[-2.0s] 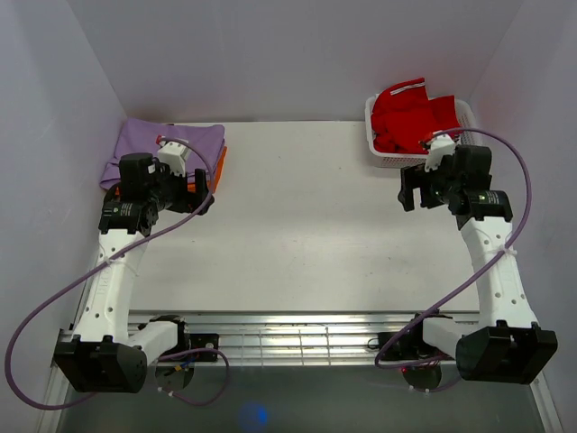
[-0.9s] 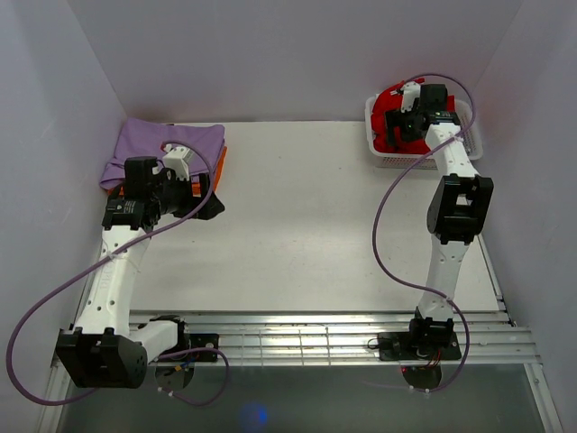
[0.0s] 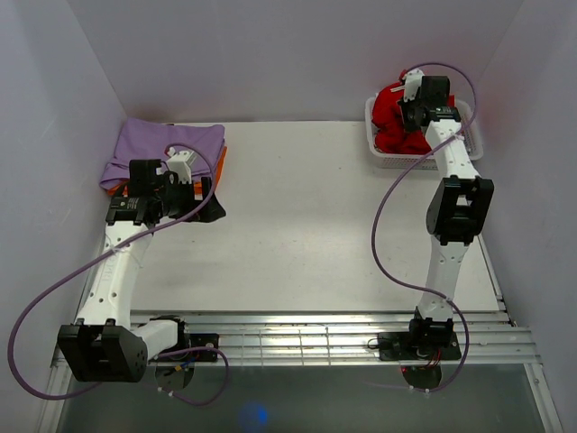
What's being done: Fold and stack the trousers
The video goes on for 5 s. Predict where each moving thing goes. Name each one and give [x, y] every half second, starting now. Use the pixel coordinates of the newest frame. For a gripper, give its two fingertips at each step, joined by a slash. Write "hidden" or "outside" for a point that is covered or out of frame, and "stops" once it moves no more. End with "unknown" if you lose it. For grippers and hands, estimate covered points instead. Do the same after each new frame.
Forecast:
red trousers: [408, 120] [422, 60] [367, 111] [362, 91] [394, 132] [360, 173] [315, 225] [292, 250] [285, 249] [278, 248] [275, 248]
robot's left gripper: [200, 210]/[225, 212] [192, 198]/[218, 199] [199, 176]/[224, 179] [196, 165]/[221, 166] [202, 164]/[226, 175] [182, 154]/[211, 159] [183, 181]/[210, 185] [191, 211]/[215, 214] [181, 240]/[204, 239] [195, 250]/[195, 250] [187, 246]/[187, 246]
robot's right gripper: [407, 122]/[408, 122] [458, 14]/[459, 14] [383, 55]/[384, 55] outside [437, 59]/[438, 59] [322, 127]/[322, 127] [308, 175]/[322, 154] [356, 190]/[369, 179] [365, 205]/[368, 201] [399, 188]/[399, 188] [372, 214]/[385, 192]

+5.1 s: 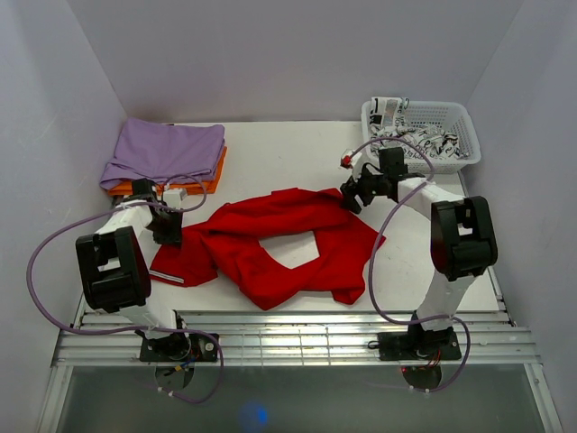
red trousers: [274, 248] [273, 244] [275, 238] [273, 237] [270, 238] [278, 237] [287, 236] [297, 235] stops
robot's left gripper: [182, 246]/[182, 246] [179, 245]/[179, 245] [179, 219]/[179, 219] [168, 225]/[168, 225] [168, 226]/[168, 226] [168, 227]/[168, 227] [170, 228]/[170, 228] [157, 205]/[168, 208] [134, 241]/[153, 237] [164, 253]/[175, 239] [138, 227]/[138, 227]
robot's right gripper: [341, 205]/[351, 190] [353, 189]/[353, 189] [388, 172]/[388, 172] [344, 179]/[355, 156] [376, 242]/[390, 229] [379, 236]/[382, 234] [455, 235]/[455, 235] [480, 261]/[480, 261] [479, 258]/[479, 258] [481, 251]/[481, 251] [492, 245]/[492, 245]

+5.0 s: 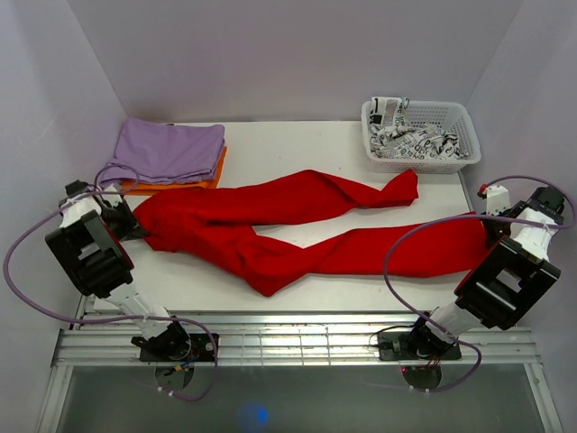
red trousers: [299, 231] [294, 231] [299, 233] [299, 233] [300, 233] [307, 232] [312, 233] [317, 234] [320, 235] [320, 234] [329, 230]
robot's left gripper: [148, 235]/[148, 235] [140, 219]/[140, 219] [157, 225]/[157, 225] [157, 225]/[157, 225] [150, 226]/[150, 226] [129, 219]/[129, 219] [169, 185]/[169, 185] [173, 189]/[194, 184] [125, 208]/[139, 191] [119, 214]/[131, 197] [138, 221]/[152, 213]
robot's right gripper: [488, 245]/[488, 245] [498, 245]/[498, 245] [443, 211]/[465, 193] [386, 211]/[391, 187] [401, 194]/[401, 194] [475, 198]/[475, 198] [463, 194]/[468, 186] [320, 193]/[328, 164] [214, 276]/[215, 247] [212, 259]/[214, 246] [217, 211]/[217, 211]

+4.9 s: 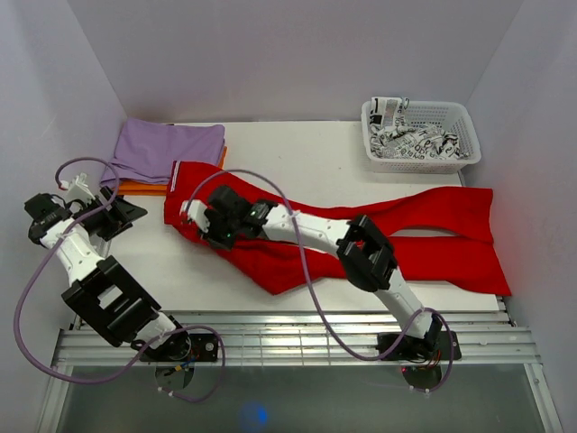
red trousers: [321, 233] [358, 219] [360, 227] [361, 227] [354, 227] [306, 252] [291, 258] [290, 258] [285, 257] [277, 259] [276, 260]
robot's left gripper: [132, 222]/[145, 210] [158, 212]/[173, 211] [203, 228]/[215, 223] [224, 217]/[231, 213] [204, 201]/[204, 201] [158, 274]/[158, 274] [120, 283]/[147, 289] [152, 250]/[167, 250] [147, 257]/[154, 254] [118, 242]/[134, 238] [135, 234]/[151, 232]
robot's right gripper: [212, 245]/[212, 245] [288, 167]/[288, 167] [283, 204]/[283, 204] [282, 202]/[282, 202] [310, 189]/[318, 184] [368, 233]/[377, 226] [375, 231]/[393, 217] [381, 226]/[394, 206] [433, 246]/[441, 223] [438, 246]/[442, 226] [434, 272]/[434, 254]

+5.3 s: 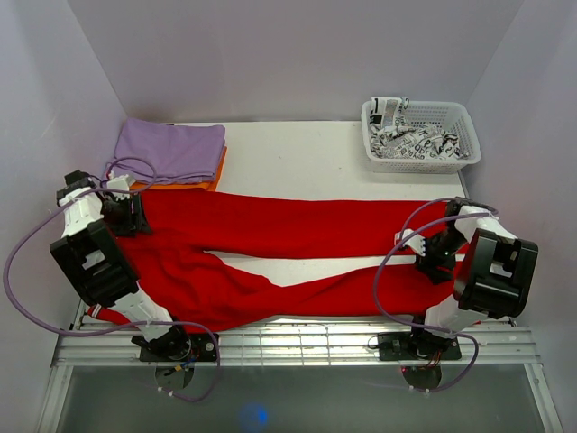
robot's right gripper: [434, 283]/[433, 267] [441, 229]/[441, 229] [428, 265]/[430, 238] [422, 285]/[423, 265] [428, 244]/[428, 244] [429, 233]/[437, 206] [376, 254]/[374, 230] [361, 262]/[355, 244] [369, 266]/[365, 256] [377, 264]/[376, 259] [378, 262]/[376, 254]

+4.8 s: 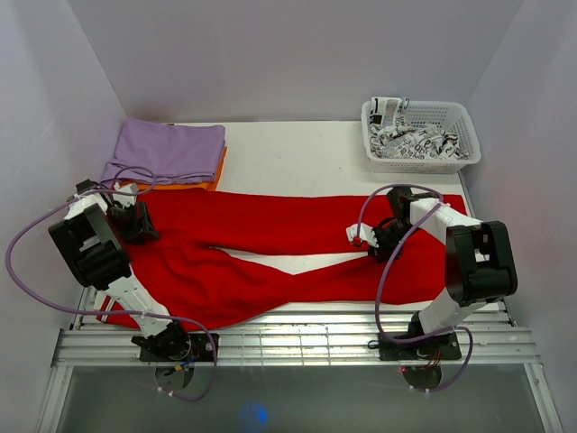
red trousers: [279, 253] [278, 251] [278, 251] [265, 242] [275, 247] [284, 252] [283, 253] [283, 253] [284, 254] [290, 260] [290, 260]
robot's left gripper: [143, 243]/[158, 238] [143, 243]/[158, 238] [143, 243]/[158, 238] [143, 243]/[157, 238] [143, 244]/[157, 239] [123, 248]/[142, 243] [138, 278]/[155, 276] [140, 281]/[155, 278] [139, 282]/[151, 277] [130, 275]/[145, 271] [95, 201]/[110, 199]
robot's right gripper: [378, 262]/[376, 255] [382, 256]/[379, 247] [388, 253]/[387, 247] [405, 225]/[405, 225] [425, 288]/[425, 284] [433, 260]/[437, 230] [418, 242]/[432, 225] [444, 233]/[460, 222] [470, 269]/[470, 269] [477, 258]/[499, 247] [437, 208]/[451, 197]

